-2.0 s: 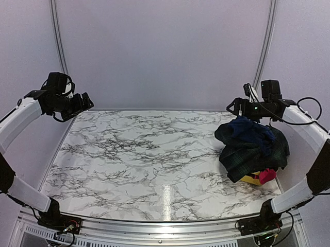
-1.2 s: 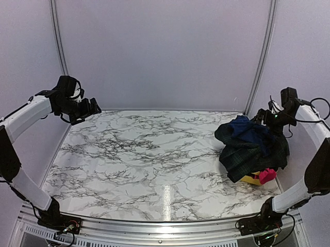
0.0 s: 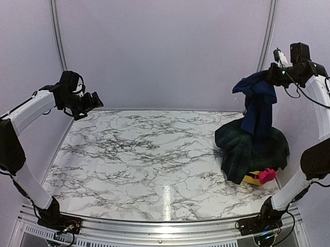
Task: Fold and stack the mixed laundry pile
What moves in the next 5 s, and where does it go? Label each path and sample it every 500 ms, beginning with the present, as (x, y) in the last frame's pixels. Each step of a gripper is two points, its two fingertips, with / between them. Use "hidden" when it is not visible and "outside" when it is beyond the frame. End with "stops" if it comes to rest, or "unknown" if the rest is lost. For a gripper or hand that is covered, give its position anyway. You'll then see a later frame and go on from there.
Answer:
navy blue T-shirt: (257, 103) (234, 84) (170, 104) (142, 150) (145, 157) (147, 161) (148, 161) (152, 162) (155, 163) stops
robot's left gripper: (87, 114)/(102, 105) (79, 111)/(94, 100) (74, 109)/(88, 97) (76, 118)/(91, 108) (96, 151)/(110, 146) (103, 166)/(112, 160) (114, 166)/(115, 165) (97, 134)/(97, 134) (96, 144)/(96, 144) (91, 149)/(91, 149) (91, 150)/(91, 150)
robot's right gripper: (263, 77)/(263, 78) (240, 46)/(240, 46) (157, 61)/(157, 61) (188, 117)/(198, 122) (145, 146)/(155, 141) (139, 167)/(147, 159) (149, 159)/(150, 158) (169, 126)/(169, 126) (204, 165)/(213, 163) (176, 182)/(182, 175) (157, 188)/(165, 180)

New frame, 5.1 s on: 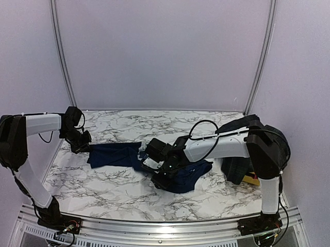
navy blue T-shirt: (155, 165) (146, 165) (149, 171) (150, 171) (149, 171) (149, 171) (149, 171) (151, 165) (160, 137) (156, 154) (153, 167)
robot's left gripper: (91, 150)/(91, 150) (86, 149)/(86, 149) (87, 152)/(87, 151) (78, 147)/(86, 143) (76, 158)/(84, 153) (71, 168)/(78, 163) (79, 171)/(84, 167) (82, 148)/(82, 148) (76, 99)/(76, 99) (83, 139)/(83, 139) (81, 161)/(87, 154)
robot's right gripper: (157, 187)/(164, 179) (158, 168)/(158, 168) (193, 170)/(200, 167) (197, 186)/(206, 182) (203, 191)/(210, 190) (203, 189)/(203, 189) (203, 184)/(203, 184) (199, 144)/(199, 144) (220, 63)/(220, 63) (225, 123)/(225, 123) (216, 146)/(216, 146)

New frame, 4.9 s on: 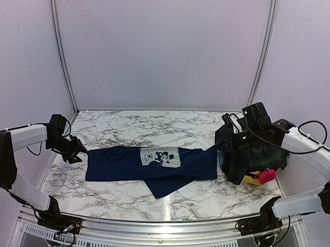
navy blue T-shirt: (153, 167) (153, 167) (153, 167) (159, 135) (164, 109) (157, 131) (149, 154) (146, 163) (143, 170) (145, 170) (152, 162)
robot's left gripper: (82, 160)/(89, 153) (81, 179)/(86, 173) (86, 179)/(90, 175) (85, 139)/(85, 139) (71, 57)/(71, 57) (36, 19)/(36, 19) (78, 76)/(78, 76) (79, 120)/(91, 108) (90, 128)/(104, 119) (94, 132)/(107, 123) (92, 137)/(106, 128)
robot's right gripper: (216, 147)/(217, 147) (216, 148)/(216, 148) (216, 148)/(216, 148) (214, 118)/(214, 118) (233, 34)/(233, 34) outside (205, 51)/(206, 51) (194, 109)/(208, 112) (175, 129)/(182, 130) (180, 134)/(185, 135) (189, 112)/(197, 115)

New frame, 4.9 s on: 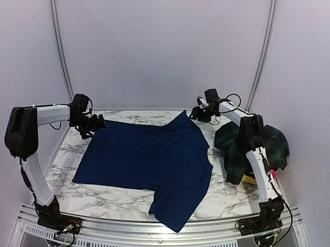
navy blue T-shirt: (152, 162) (152, 163) (154, 160) (157, 158) (157, 157) (157, 157) (147, 156) stops
robot's left gripper: (93, 135)/(107, 126) (90, 143)/(104, 135) (89, 151)/(104, 143) (85, 154)/(100, 145) (93, 160)/(103, 154) (107, 146)/(111, 145) (88, 147)/(92, 145) (82, 152)/(92, 144) (78, 177)/(88, 168) (74, 183)/(84, 174) (73, 191)/(82, 184)
robot's right gripper: (189, 118)/(197, 120) (172, 121)/(182, 122) (187, 155)/(196, 154) (189, 142)/(199, 142) (192, 169)/(203, 167) (189, 169)/(199, 167) (183, 162)/(193, 160) (192, 174)/(203, 173) (200, 191)/(209, 190) (197, 189)/(200, 188) (200, 189)/(200, 189)

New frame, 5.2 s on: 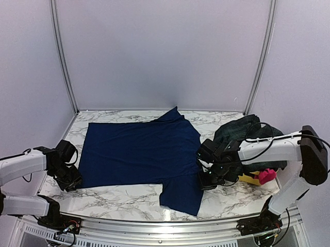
navy blue T-shirt: (145, 156) (146, 156) (148, 155) (149, 149) (150, 146) (150, 145) (150, 145) (150, 145) (146, 145) (140, 147) (140, 147)
pink cloth: (267, 175) (267, 175) (267, 175) (267, 175) (267, 175) (267, 175) (267, 175) (273, 176) (285, 175) stops
yellow cloth: (252, 179) (252, 179) (252, 179) (252, 179) (252, 179) (252, 179) (252, 179) (258, 180) (272, 181) stops
robot's left gripper: (75, 188)/(81, 184) (79, 185)/(79, 185) (79, 169)/(79, 169) (78, 155)/(78, 155) (81, 150)/(81, 150) (84, 148)/(84, 148) (80, 148)/(88, 142) (91, 155)/(99, 150) (86, 159)/(93, 154) (81, 155)/(91, 149) (137, 177)/(146, 176)
robot's right gripper: (200, 189)/(200, 189) (200, 184)/(200, 184) (203, 176)/(203, 176) (203, 157)/(203, 157) (200, 147)/(200, 147) (197, 145)/(197, 145) (194, 142)/(204, 144) (214, 161)/(225, 162) (227, 156)/(237, 157) (201, 153)/(210, 154) (195, 165)/(201, 166)

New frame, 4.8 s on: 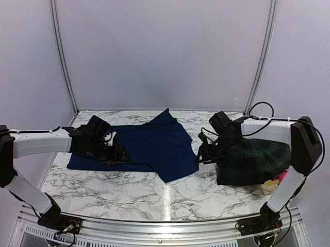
robot's left gripper: (121, 163)/(130, 160) (155, 183)/(165, 183) (165, 180)/(174, 180) (165, 180)/(165, 180) (163, 171)/(163, 171) (162, 174)/(162, 174) (162, 175)/(162, 175) (158, 159)/(158, 159) (151, 149)/(151, 149) (147, 141)/(147, 141) (137, 142)/(145, 139)
robot's right gripper: (196, 162)/(203, 163) (193, 166)/(198, 167) (195, 170)/(197, 171) (194, 165)/(194, 165) (190, 159)/(193, 160) (189, 163)/(195, 165) (189, 174)/(191, 174) (185, 150)/(185, 150) (180, 141)/(180, 141) (178, 134)/(178, 134) (179, 136)/(184, 137)

